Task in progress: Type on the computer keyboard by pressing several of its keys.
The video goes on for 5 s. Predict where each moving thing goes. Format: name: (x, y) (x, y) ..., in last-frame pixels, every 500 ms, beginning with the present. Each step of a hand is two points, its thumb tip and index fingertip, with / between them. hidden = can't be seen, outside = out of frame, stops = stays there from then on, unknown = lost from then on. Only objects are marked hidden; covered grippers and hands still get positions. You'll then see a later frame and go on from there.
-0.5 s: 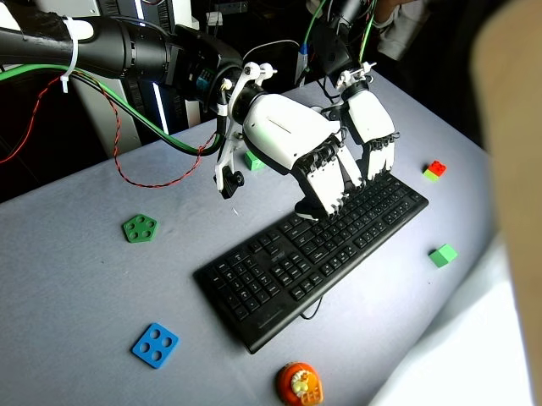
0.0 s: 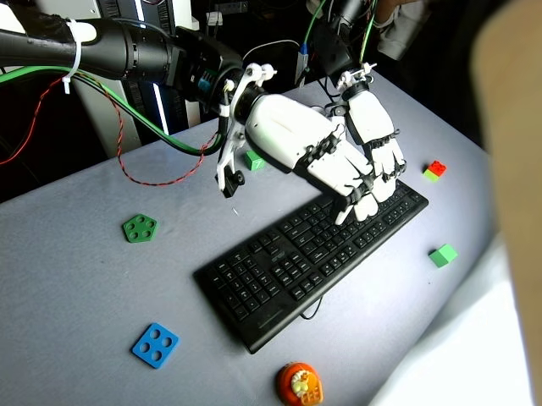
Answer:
left white robot hand: (339, 174)/(373, 206) (338, 186)/(368, 210) (337, 197)/(363, 215) (337, 202)/(366, 219) (337, 202)/(358, 216) (335, 203)/(357, 216) (334, 202)/(363, 224) (337, 195)/(368, 221) (340, 189)/(373, 218) stops
right white robot hand: (338, 161)/(380, 199) (333, 162)/(371, 199) (327, 164)/(362, 199) (327, 163)/(367, 198) (328, 163)/(356, 190) (329, 164)/(357, 193) (336, 167)/(373, 199) (337, 170)/(382, 204) (338, 173)/(392, 209) stops

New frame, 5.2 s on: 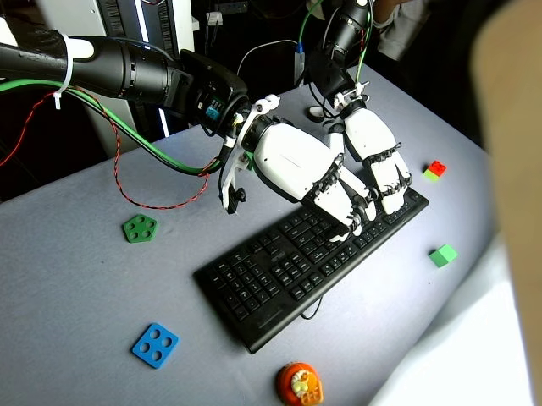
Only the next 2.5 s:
left white robot hand: (340, 189)/(371, 218) (337, 188)/(369, 216) (335, 187)/(367, 214) (330, 185)/(356, 209) (323, 184)/(340, 203) (318, 184)/(322, 201)
right white robot hand: (338, 175)/(390, 212) (345, 175)/(403, 209) (352, 176)/(416, 206) (363, 166)/(414, 194) (376, 150)/(402, 177) (379, 148)/(398, 151)

